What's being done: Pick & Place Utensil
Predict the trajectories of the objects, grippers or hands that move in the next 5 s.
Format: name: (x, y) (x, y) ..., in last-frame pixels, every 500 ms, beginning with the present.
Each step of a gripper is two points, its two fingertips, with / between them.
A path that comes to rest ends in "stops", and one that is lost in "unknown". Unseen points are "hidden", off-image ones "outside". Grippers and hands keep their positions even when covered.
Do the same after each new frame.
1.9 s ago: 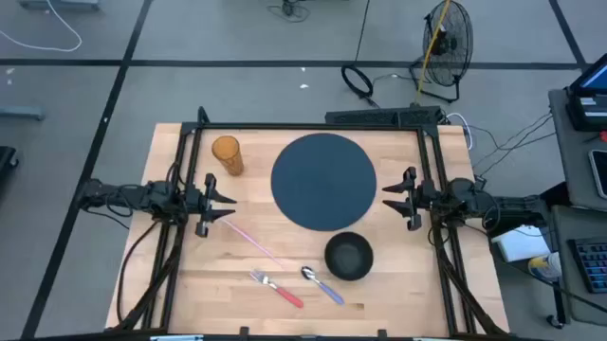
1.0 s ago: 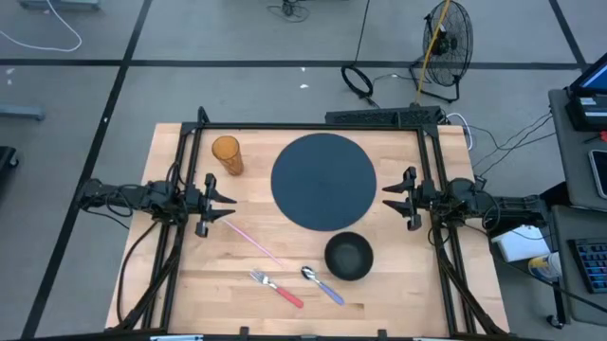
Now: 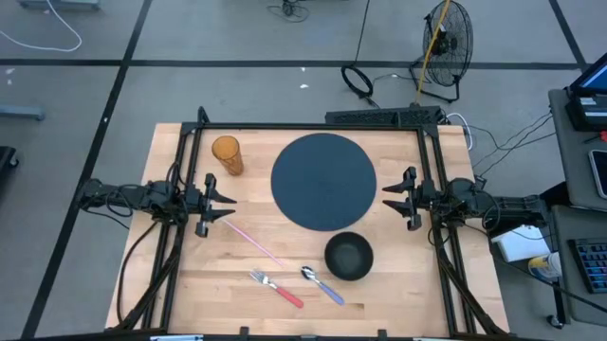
robot's left gripper: (237, 203)/(235, 212) (237, 203)/(235, 212) (237, 203)/(235, 212) (234, 200)/(232, 208) (233, 195)/(232, 203) (235, 202)/(234, 209) (228, 195)/(227, 204) (250, 192)/(249, 201) (259, 198)/(258, 207) (258, 202)/(257, 211) (257, 207)/(256, 216)
robot's right gripper: (381, 204)/(380, 193) (384, 200)/(384, 189) (386, 198)/(385, 188) (386, 211)/(383, 201) (388, 216)/(384, 205) (385, 216)/(381, 206) (384, 212)/(381, 200) (380, 201)/(378, 189) (363, 205)/(361, 192) (358, 224)/(358, 214) (357, 235)/(357, 225)

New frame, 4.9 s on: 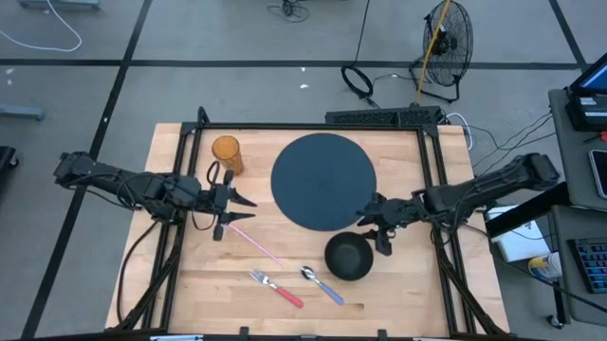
black bowl: (348, 256) (348, 256) (352, 255) (355, 255) (355, 239) (352, 214) (349, 189) (339, 175) (335, 169) (334, 170) (331, 171)
robot's right gripper: (357, 235)/(357, 225) (355, 237)/(356, 227) (356, 238)/(357, 228) (355, 235)/(356, 231) (353, 231)/(353, 231) (349, 210)/(349, 210) (355, 169)/(355, 169) (354, 149)/(354, 149) (349, 154)/(350, 154) (344, 156)/(345, 156) (341, 156)/(342, 155)

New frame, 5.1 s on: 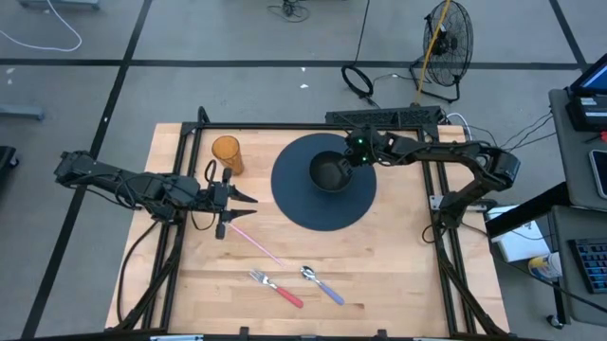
black bowl: (330, 171) (321, 173) (317, 174) (313, 175) (311, 176) stops
robot's right gripper: (341, 156)/(341, 156) (327, 157)/(327, 156) (328, 159)/(329, 159) (326, 159)/(327, 158) (320, 159)/(321, 159) (320, 161)/(321, 161) (316, 162)/(319, 159) (317, 160)/(321, 156) (332, 164)/(335, 158) (367, 190)/(368, 183) (374, 214)/(372, 206)

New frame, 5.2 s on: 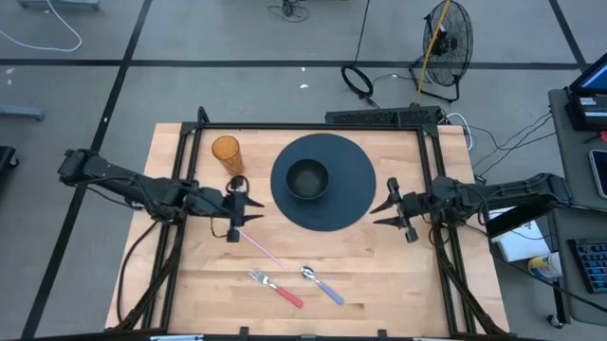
robot's left gripper: (265, 207)/(264, 215) (268, 228)/(266, 236) (277, 269)/(273, 276) (284, 283)/(280, 290) (283, 289)/(280, 297) (282, 285)/(279, 292) (282, 273)/(281, 281) (271, 273)/(270, 281) (270, 275)/(268, 281) (268, 276)/(268, 278) (273, 272)/(272, 281)

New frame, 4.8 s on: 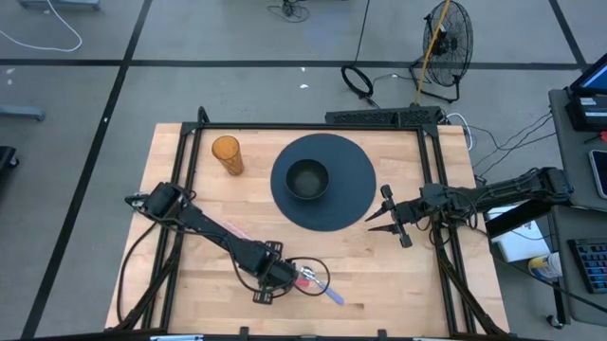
red-handled fork: (281, 278) (281, 278) (281, 278) (281, 278) (281, 278) (282, 278) (286, 265) (289, 250) (294, 232) (302, 197) (312, 168)
robot's left gripper: (269, 275)/(269, 277) (270, 272)/(269, 277) (271, 273)/(271, 275) (271, 273)/(271, 274) (275, 275)/(275, 275) (277, 273)/(277, 274) (280, 270)/(280, 270) (283, 263)/(283, 264) (287, 228)/(287, 229) (292, 195)/(293, 196) (303, 165)/(304, 166)

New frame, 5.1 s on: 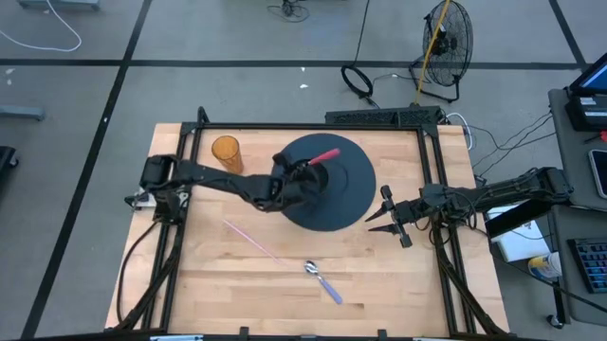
robot's left gripper: (306, 163)/(307, 164) (312, 155)/(313, 156) (308, 157)/(310, 158) (308, 157)/(310, 159) (310, 163)/(312, 164) (310, 163)/(313, 165) (311, 164)/(312, 165) (313, 166)/(314, 168) (294, 183)/(295, 185) (278, 236)/(278, 236) (271, 256)/(270, 257)
robot's right gripper: (368, 229)/(366, 221) (368, 229)/(366, 221) (368, 229)/(366, 221) (368, 229)/(366, 221) (368, 229)/(366, 221) (368, 229)/(366, 221) (368, 229)/(366, 221) (368, 229)/(366, 222) (369, 238)/(365, 230) (354, 261)/(350, 254) (330, 275)/(327, 267)

